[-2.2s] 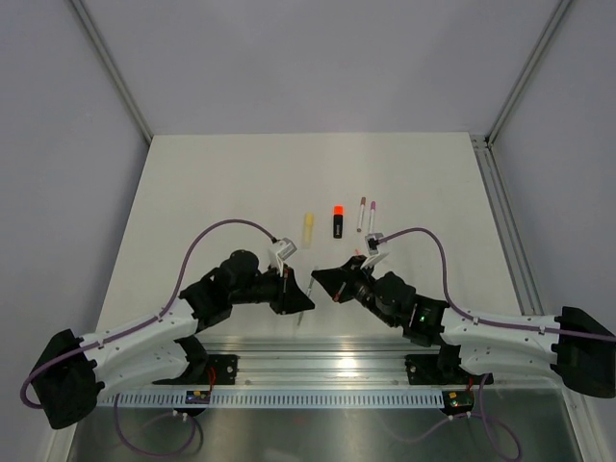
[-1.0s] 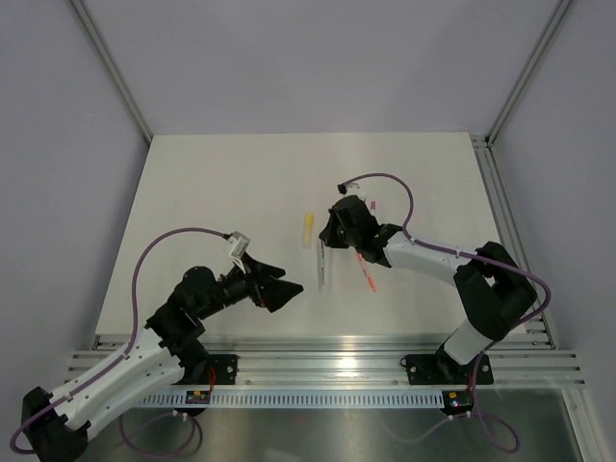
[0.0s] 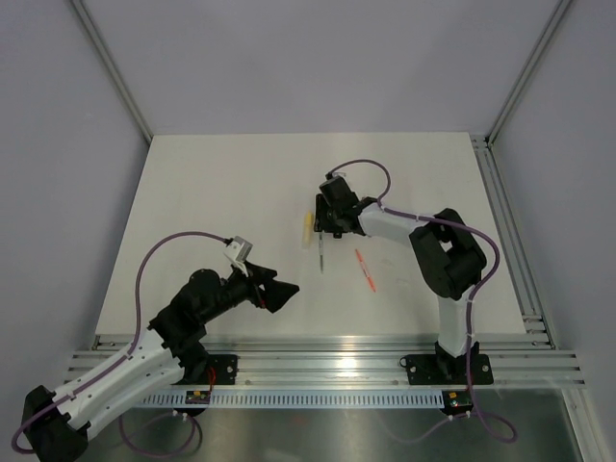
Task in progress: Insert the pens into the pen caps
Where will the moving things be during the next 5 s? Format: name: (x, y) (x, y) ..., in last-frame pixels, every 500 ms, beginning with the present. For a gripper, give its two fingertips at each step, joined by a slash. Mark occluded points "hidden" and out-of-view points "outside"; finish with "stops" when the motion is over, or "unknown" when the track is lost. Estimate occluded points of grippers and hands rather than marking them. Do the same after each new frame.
thin orange pen: (365, 270) (365, 270) (364, 270) (363, 270) (354, 271) (322, 268) (318, 277) (314, 277) (298, 272) (295, 271) (293, 271)
robot's left gripper: (277, 272)/(298, 286) (279, 271)/(299, 285) (283, 272)/(302, 285) (290, 275)/(308, 288) (300, 282)/(315, 292) (316, 287)/(324, 292) (320, 286)/(324, 288) (317, 286)/(318, 287) (300, 281)/(300, 282) stops
robot's right gripper: (317, 227)/(330, 227) (352, 247)/(365, 248) (360, 268)/(370, 268) (360, 264)/(361, 264) (355, 261)/(355, 261) (323, 263)/(323, 263) (318, 269)/(318, 269) (314, 270)/(316, 270) (355, 254)/(356, 254) (385, 260)/(395, 264) (384, 260)/(397, 266)

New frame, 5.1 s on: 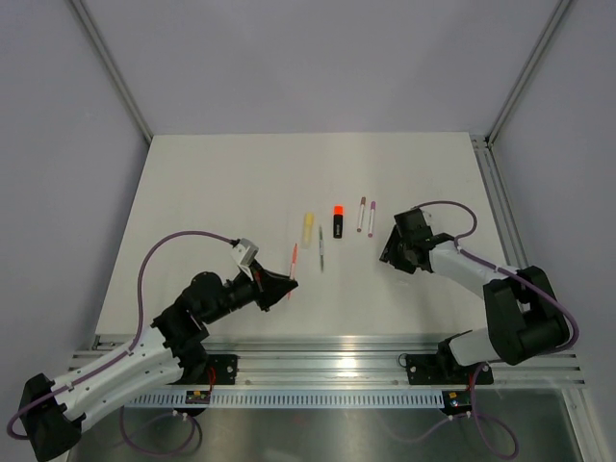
clear pen cap: hidden (387, 262) (387, 262) (384, 268) (374, 286) hidden hidden hidden hidden hidden hidden
robot's right gripper: (383, 259)/(396, 265) (381, 255)/(395, 261) (384, 261)/(398, 266) (386, 260)/(395, 263) (383, 265)/(386, 266) (362, 279)/(375, 281) (362, 321)/(369, 321) (364, 315)/(370, 315) (359, 309)/(368, 310) (351, 301)/(366, 306) (365, 296)/(369, 298)

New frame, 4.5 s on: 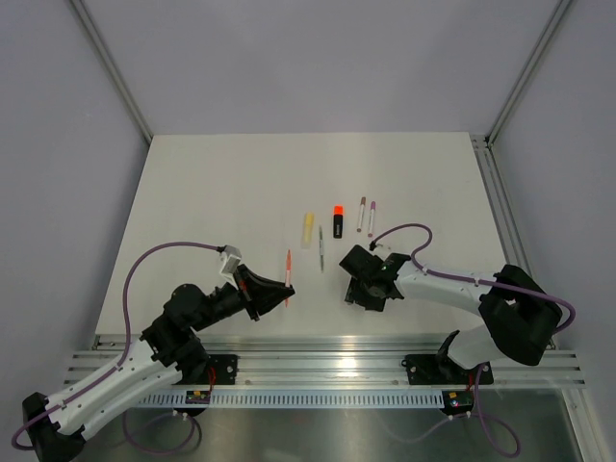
robot's right gripper: (351, 301)/(366, 306) (365, 296)/(369, 298) (381, 272)/(381, 272) (376, 272)/(376, 272) (374, 273)/(374, 273) (374, 274)/(374, 274) (374, 271)/(388, 275) (372, 270)/(386, 275) (375, 274)/(380, 276) stops

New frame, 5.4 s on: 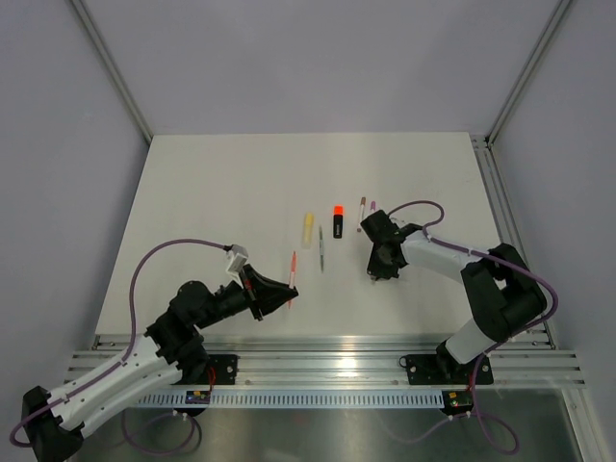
thin orange pen: (292, 279) (303, 276) (311, 264) (312, 262) (313, 262) (314, 262) (315, 264) (314, 265) (314, 265) stops
clear pen cap: (373, 280) hidden (338, 232) (323, 225) (320, 226) (320, 227) (319, 228) (318, 230) (318, 232) (318, 238) (318, 246)
robot's left gripper: (296, 290)/(297, 290) (305, 287)/(306, 287) (316, 273)/(316, 273) (315, 272)/(316, 273) (316, 273)/(316, 273) (316, 273)/(316, 274) (317, 274)/(317, 275) stops
robot's right gripper: (376, 277)/(376, 277) (353, 250)/(353, 250) (341, 218)/(341, 218) (326, 221)/(326, 221) (324, 221)/(324, 221) (323, 222)/(323, 222) (322, 223)/(322, 223) (322, 225)/(322, 225) (322, 227)/(322, 227) (320, 226)/(320, 226) (320, 241)/(320, 241)

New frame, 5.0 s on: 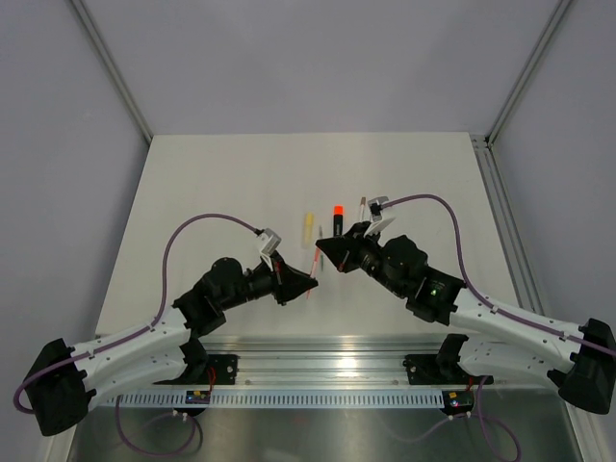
thin orange pen: (314, 269) (317, 280) (317, 288) (318, 297) (310, 278) (305, 265) (312, 266) (319, 273) (321, 295) (324, 310) (324, 314)
clear pen cap: (318, 246) (320, 257) (318, 264) (315, 272) (300, 254) (290, 240) (297, 240) (302, 249) (299, 274) (296, 292) hidden
robot's left gripper: (315, 279)/(316, 279) (319, 289)/(319, 289) (323, 303)/(323, 304) (322, 312)/(322, 312) (316, 273)/(316, 273) (316, 277)/(317, 278) (318, 277)/(318, 279) (306, 282)/(314, 300) (308, 295)/(313, 305) (314, 302)/(316, 305) (316, 305)/(317, 308)
robot's right gripper: (320, 241)/(320, 241) (321, 253)/(321, 253) (323, 269)/(323, 269) (318, 276)/(318, 276) (309, 261)/(322, 255) (304, 263)/(310, 256) (300, 265)/(301, 264) (315, 281)/(315, 281) (319, 309)/(319, 309) (318, 313)/(318, 313) (318, 318)/(318, 318)

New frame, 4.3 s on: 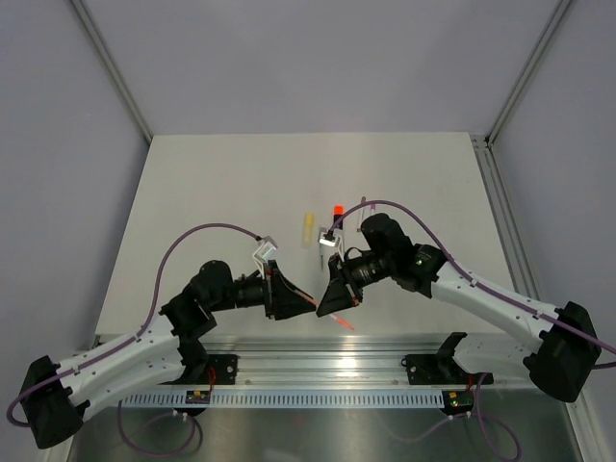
thin orange pen: (323, 309) (324, 313) (324, 317) (323, 289) (320, 253) (318, 242) (317, 241) (322, 259) (327, 280) (326, 288) (323, 290)
robot's left gripper: (313, 300)/(315, 305) (315, 305)/(316, 307) (317, 306)/(318, 308) (306, 282)/(307, 283) (294, 242)/(295, 243) (296, 238)/(296, 239) (294, 237)/(294, 237) (296, 252)/(301, 259) (303, 293)/(305, 311) (316, 302)/(316, 311) (316, 302)/(317, 309)
robot's right gripper: (318, 311)/(318, 311) (319, 315)/(319, 315) (318, 319)/(318, 319) (322, 303)/(330, 286) (324, 274)/(335, 265) (305, 247)/(317, 240) (302, 231)/(305, 228) (309, 231)/(310, 231) (315, 279)/(316, 278) (311, 293)/(313, 292) (309, 290)/(310, 289)

